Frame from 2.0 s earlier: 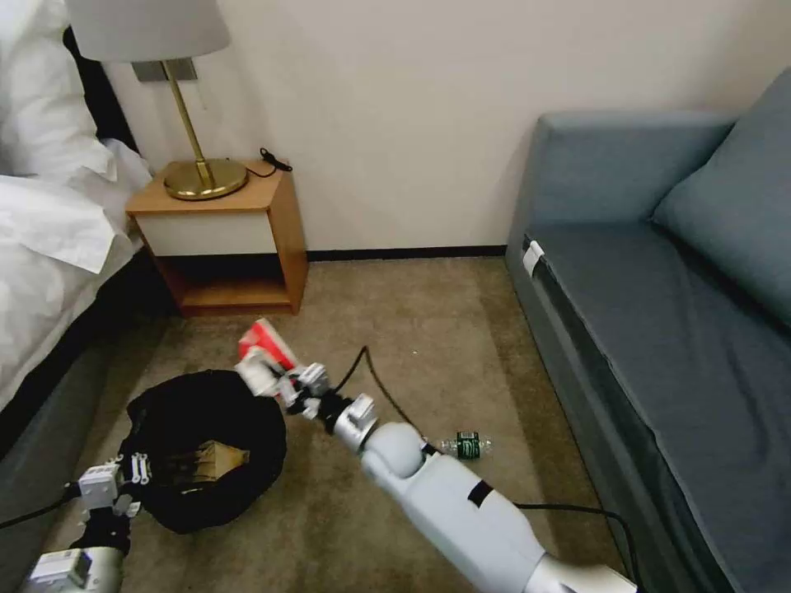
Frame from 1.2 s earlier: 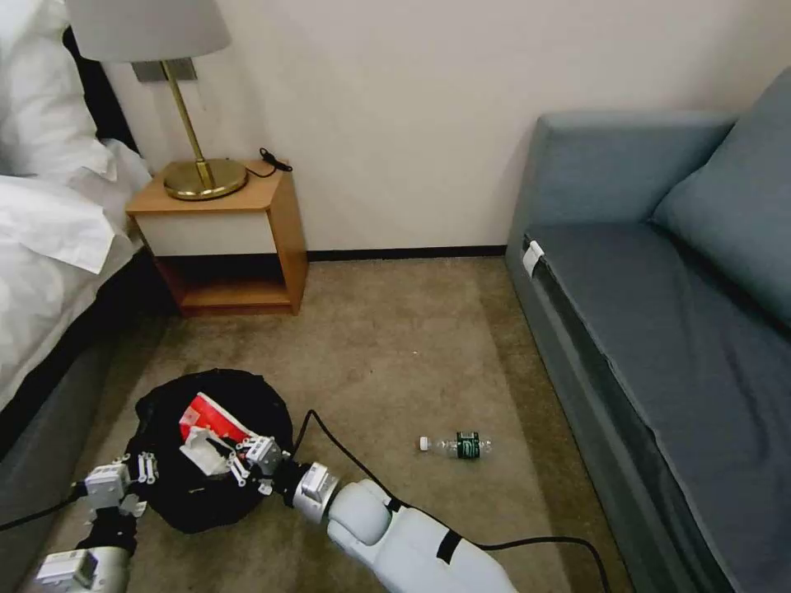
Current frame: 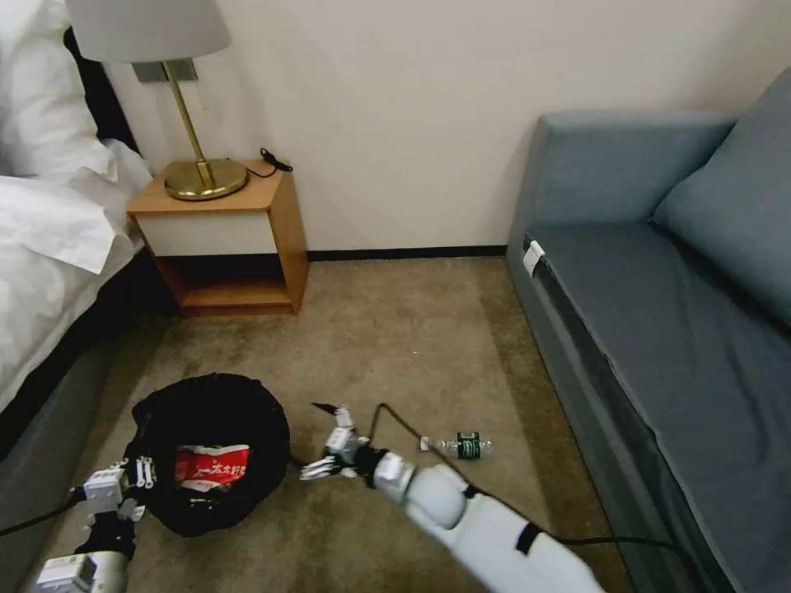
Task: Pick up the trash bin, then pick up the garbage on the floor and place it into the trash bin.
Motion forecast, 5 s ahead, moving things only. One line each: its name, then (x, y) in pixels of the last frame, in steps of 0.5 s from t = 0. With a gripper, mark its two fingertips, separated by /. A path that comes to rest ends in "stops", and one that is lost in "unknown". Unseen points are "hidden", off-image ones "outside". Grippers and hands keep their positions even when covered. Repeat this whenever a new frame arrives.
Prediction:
black-lined trash bin: (210, 453) (213, 455) (214, 455) (214, 456) (215, 456) (215, 458) (216, 456) (219, 454) (221, 450) stops
plastic bottle with green label: (456, 445) (456, 445) (456, 445) (456, 445) (456, 445) (451, 446) (430, 434) (373, 404) (312, 404) (253, 412) (239, 424)
robot's left gripper: (146, 431)/(150, 430) (150, 431)/(154, 430) (150, 431)/(155, 431) (151, 432)/(155, 431) (151, 433)/(156, 433) (151, 433)/(156, 433) (150, 433)/(154, 432) (155, 430)/(159, 430) (156, 429)/(160, 429) (160, 421)/(164, 421) (162, 422)/(166, 422)
robot's right gripper: (313, 406)/(283, 454) (400, 422)/(386, 468) (445, 425)/(435, 470) (466, 425)/(456, 466) (475, 429)/(466, 465) (473, 446)/(469, 462) (451, 436)/(448, 449) (398, 402)/(392, 415) (329, 393)/(319, 405) (265, 414)/(254, 429) (264, 423)/(251, 445)

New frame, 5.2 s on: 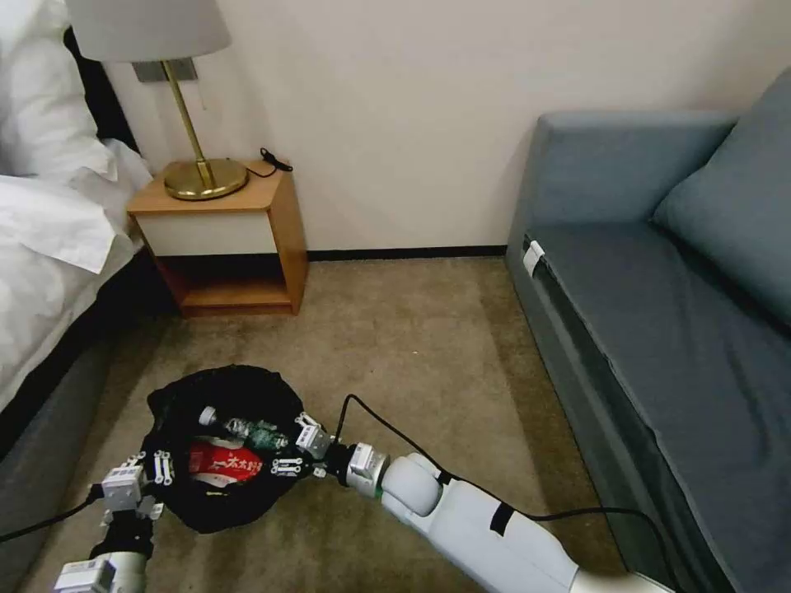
black-lined trash bin: (226, 447) (226, 443) (220, 428) (213, 432) (214, 451) stops
red and white wrapper: (225, 461) (227, 457) (232, 445) (235, 452) (239, 462) stops
robot's left gripper: (163, 423)/(167, 423) (161, 422)/(166, 421) (149, 420)/(153, 419) (146, 451)/(148, 448) (149, 478)/(152, 474) (128, 481)/(156, 455) (93, 420)/(161, 399) (163, 379)/(224, 369) (181, 363)/(238, 355) stops
robot's right gripper: (272, 418)/(254, 451) (303, 386)/(273, 435) (395, 318)/(364, 355) (421, 324)/(390, 360) (433, 330)/(402, 366) (440, 333)/(408, 368) (471, 323)/(429, 347) (497, 343)/(452, 362) (507, 339)/(458, 346) stops

